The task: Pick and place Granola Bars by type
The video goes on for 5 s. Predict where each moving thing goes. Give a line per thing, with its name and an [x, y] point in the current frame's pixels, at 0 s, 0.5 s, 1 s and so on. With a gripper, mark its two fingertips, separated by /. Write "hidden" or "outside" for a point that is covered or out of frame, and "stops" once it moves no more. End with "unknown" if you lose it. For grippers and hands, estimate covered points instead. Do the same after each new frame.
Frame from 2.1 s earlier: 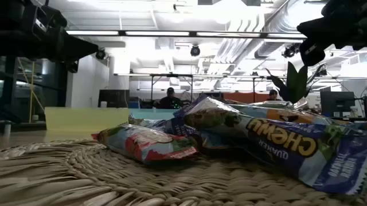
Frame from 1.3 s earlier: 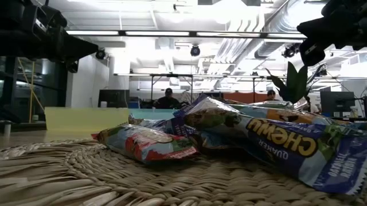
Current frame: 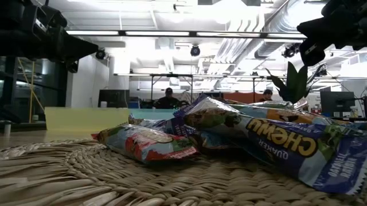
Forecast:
robot's right gripper: [298, 28]/[298, 28] [298, 28]/[298, 28] [298, 25]/[298, 25] [296, 2]/[296, 2] [292, 6]/[291, 6] [284, 3]/[284, 3] outside [241, 31]/[241, 31] [271, 62]/[271, 62] [240, 44]/[242, 58] [242, 85]/[242, 96]

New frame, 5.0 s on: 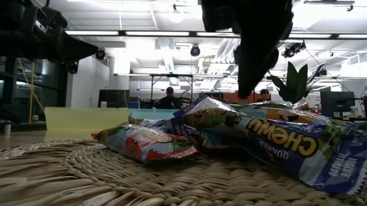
silver-backed granola bar: [258, 112] [258, 112] [257, 113] [249, 105] [241, 97] [206, 48] [189, 4] [202, 7] [219, 34] [229, 64] [228, 96]
robot's right gripper: [242, 89]/[242, 100] [239, 116]/[241, 120] [234, 119]/[237, 121] [234, 120]/[235, 121] [237, 118]/[238, 120] [187, 38]/[190, 46] [174, 1]/[178, 8] outside [196, 15]/[200, 17] [229, 72]/[233, 72] [223, 106]/[228, 106]

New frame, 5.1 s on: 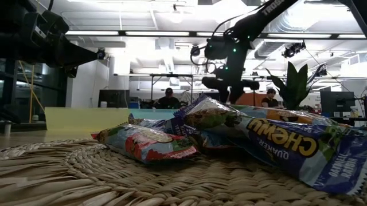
robot's right gripper: [222, 109]/[227, 109] [223, 112]/[228, 112] [222, 123]/[228, 124] [220, 122]/[228, 124] [210, 91]/[218, 94] [203, 4]/[205, 16] outside outside/[257, 21] [239, 67]/[249, 79] [202, 43]/[213, 57] [209, 75]/[221, 77]

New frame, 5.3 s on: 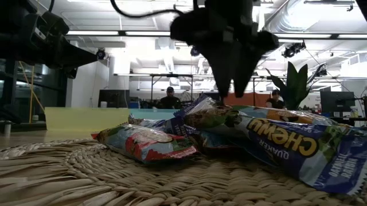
white granola bar: hidden hidden hidden hidden hidden hidden hidden hidden [253, 104] [213, 54] [197, 30]
robot's right gripper: [227, 99]/[239, 98] [221, 113]/[235, 112] [208, 112]/[231, 111] [211, 128]/[234, 123] [220, 128]/[241, 123] [221, 128]/[239, 124] [223, 128]/[237, 124] [225, 124]/[235, 121] [221, 103]/[230, 103] [191, 41]/[199, 46] [186, 15]/[191, 19]

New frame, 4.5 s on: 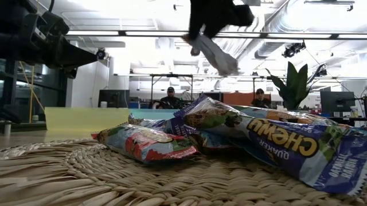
white granola bar: [213, 54] [197, 30] [219, 53] [233, 73] [233, 94] [234, 107] hidden hidden hidden hidden hidden
robot's right gripper: [191, 41]/[199, 46] [186, 15]/[191, 19] [210, 47]/[214, 47] [226, 66]/[230, 66] [224, 91]/[228, 92] [228, 108]/[232, 107] [230, 115]/[234, 114] [240, 131]/[244, 130] [232, 125]/[239, 123] [219, 96]/[227, 96] [191, 21]/[192, 35]

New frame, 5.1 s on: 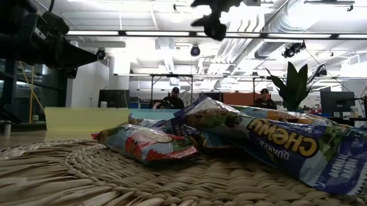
robot's right gripper: [189, 7]/[190, 23] outside/[208, 7] outside/[246, 7] [281, 17]/[274, 49] [282, 85]/[276, 102] [269, 78]/[261, 97] [266, 114]/[259, 126] [264, 129]/[258, 140] [264, 130]/[261, 139] [262, 131]/[260, 137] [241, 100]/[241, 109]

